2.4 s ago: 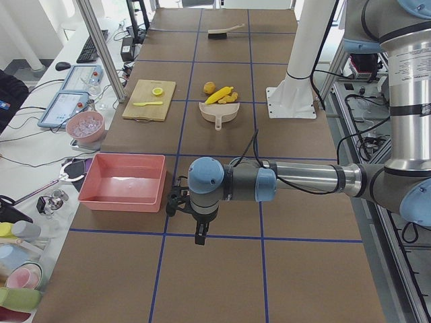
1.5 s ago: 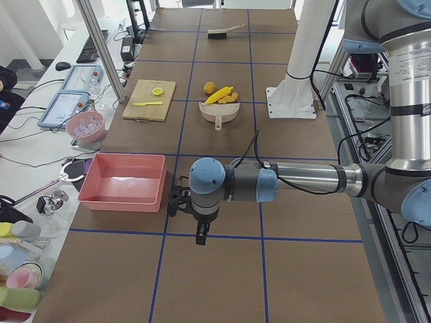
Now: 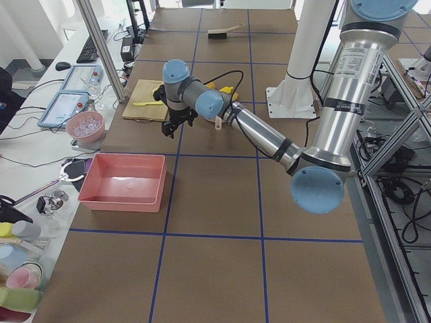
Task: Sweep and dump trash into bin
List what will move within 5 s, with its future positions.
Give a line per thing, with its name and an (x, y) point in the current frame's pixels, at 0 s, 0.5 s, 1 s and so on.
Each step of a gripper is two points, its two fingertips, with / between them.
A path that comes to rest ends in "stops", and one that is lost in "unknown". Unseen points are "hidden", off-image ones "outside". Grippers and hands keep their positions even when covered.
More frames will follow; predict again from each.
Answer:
hand brush with black bristles: (223, 32) (223, 32) (223, 32) (223, 32) (223, 32) (223, 32) (222, 33) (220, 33) (214, 42) (210, 51) (212, 59)
robot's left gripper: (172, 140)/(189, 129) (177, 119)/(195, 111) (187, 106)/(205, 100) (194, 99)/(212, 94) (194, 99)/(212, 98) (196, 108)/(214, 109) (207, 108)/(224, 107) (210, 108)/(226, 107) (209, 116)/(225, 114) (212, 121)/(228, 119) (216, 120)/(231, 117)
robot's right gripper: (224, 6)/(225, 1) (229, 12)/(230, 8) (236, 21)/(236, 16) (238, 26)/(237, 21) (239, 30)/(238, 25) (239, 33)/(239, 29) (239, 33)/(239, 31) (238, 32)/(238, 31) (232, 39)/(231, 37) (228, 48)/(227, 47) (231, 57)/(230, 55)

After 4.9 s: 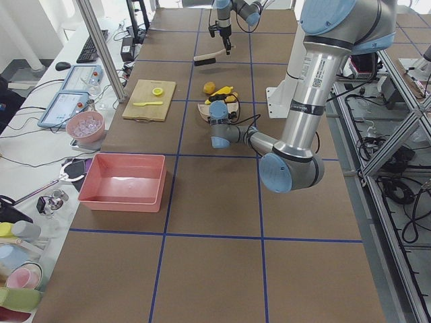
hand brush with black bristles: (210, 57) (216, 64) (222, 70) (226, 75) (228, 80) (227, 82) (227, 85) (224, 84) (218, 80) (204, 75) (208, 82)
brown potato: (209, 87) (209, 87) (209, 87) (209, 89) (209, 92) (206, 92) (204, 93) (203, 94) (203, 94) (203, 94) (205, 99)
robot's right gripper: (229, 54)/(228, 52) (236, 62)/(236, 60) (242, 67)/(241, 65) (245, 75)/(245, 72) (248, 80)/(248, 77) (249, 84)/(249, 81) (247, 83)/(247, 81) (246, 85)/(245, 83) (239, 75)/(239, 72) (224, 72)/(223, 70) (228, 80)/(226, 78)

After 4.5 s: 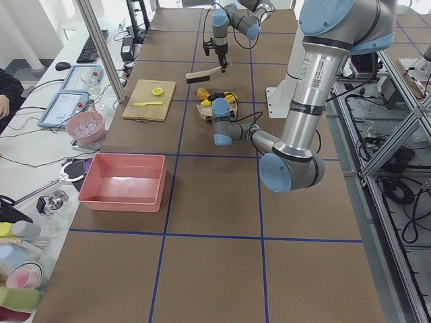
hand brush with black bristles: (204, 75) (208, 82) (212, 89) (214, 88) (214, 80) (214, 72) (220, 70) (234, 75) (236, 79) (237, 85) (233, 89)
brown potato: (203, 94) (205, 99) (206, 104) (208, 106) stops
robot's right gripper: (225, 71)/(224, 69) (227, 80)/(225, 77) (231, 85)/(229, 82) (235, 89)/(234, 86) (233, 86)/(231, 83) (227, 72)/(225, 70) (240, 66)/(240, 64) (254, 73)/(254, 70) (258, 78)/(258, 75) (256, 84)/(256, 81) (254, 87)/(254, 85)

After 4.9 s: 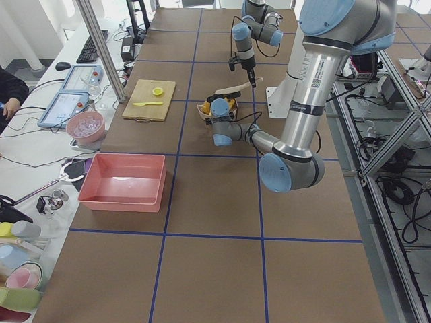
beige dustpan: (218, 114) (217, 114) (216, 114) (215, 112) (214, 111) (212, 107) (207, 101) (201, 95) (181, 92) (168, 95) (156, 98)
hand brush with black bristles: (234, 90) (230, 86) (225, 84) (235, 85) (237, 88) (232, 83) (225, 71) (219, 59) (217, 46) (218, 42) (219, 38)
yellow corn cob: (218, 103) (218, 103) (217, 103) (215, 100) (212, 99) (210, 96) (210, 91) (208, 85) (190, 84) (172, 88) (154, 93)
brown potato: (207, 107) (207, 108) (206, 108) (205, 106) (204, 106) (201, 103) (197, 99) (193, 95) (177, 90) (164, 98) (152, 107)
tan ginger root: (228, 104) (227, 105) (226, 106) (225, 104) (224, 103) hidden hidden hidden (193, 87) (179, 89) (163, 91)
robot's left gripper: (212, 122)/(227, 119) (212, 123)/(227, 119) (213, 122)/(227, 119) (215, 121)/(224, 119) (217, 120)/(222, 119) (217, 117)/(222, 116) (217, 111)/(223, 110) (206, 109)/(212, 108) (188, 105)/(194, 104) (176, 108)/(181, 106) (168, 113)/(172, 109)
robot's right gripper: (255, 87)/(254, 85) (251, 87)/(251, 85) (245, 80)/(245, 78) (255, 81)/(254, 78) (257, 86)/(257, 83) (252, 84)/(252, 81) (246, 71)/(246, 68) (239, 57)/(239, 55) (235, 43)/(235, 41) (236, 35)/(236, 33) (236, 34)/(236, 33)

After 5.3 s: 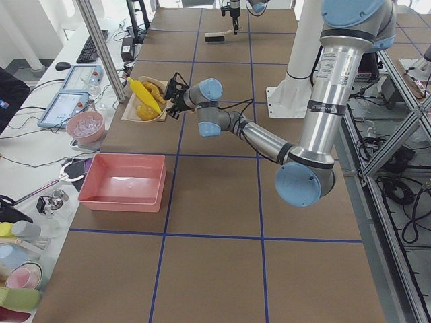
beige dustpan: (149, 100) (148, 109) (147, 118) (146, 127) (146, 127) (146, 127) (143, 127) (141, 125) (143, 118) (154, 104) (171, 94)
yellow corn cob: (144, 96) (144, 120) (144, 145) (143, 169) (138, 178) (133, 185) stops
brown potato: (145, 112) (149, 123) (153, 133) (157, 143) (157, 145) (156, 147) (153, 167) (152, 179) (153, 174) stops
tan ginger root: (154, 92) (147, 115) (140, 137) (133, 160) (123, 178) (113, 196) stops
robot's left gripper: (168, 111)/(170, 105) (171, 109)/(170, 103) (172, 116)/(170, 109) (170, 117)/(166, 111) (170, 117)/(165, 111) (168, 114)/(163, 108) (166, 113)/(161, 107) (162, 115)/(158, 109) (166, 116)/(165, 109) (173, 113)/(176, 107) (176, 106)/(182, 104)
robot's right gripper: (237, 35)/(236, 33) (237, 35)/(237, 33) (237, 34)/(237, 33) (234, 30)/(234, 25) (229, 19)/(228, 14) (223, 10)/(222, 5) (221, 6)/outside stops

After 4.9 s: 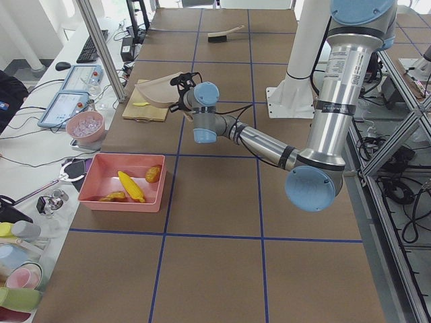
beige dustpan: (164, 93) (192, 98) (207, 102) (215, 106) (219, 110) (217, 111) (216, 113) (216, 115) stops
robot's left gripper: (175, 107)/(181, 105) (190, 110)/(196, 109) (215, 113)/(221, 114) (219, 119)/(224, 120) (217, 117)/(222, 117) (215, 118)/(221, 118) (214, 118)/(219, 117) (213, 120)/(219, 120) (213, 124)/(219, 124) (202, 119)/(217, 119) (184, 122)/(202, 121)

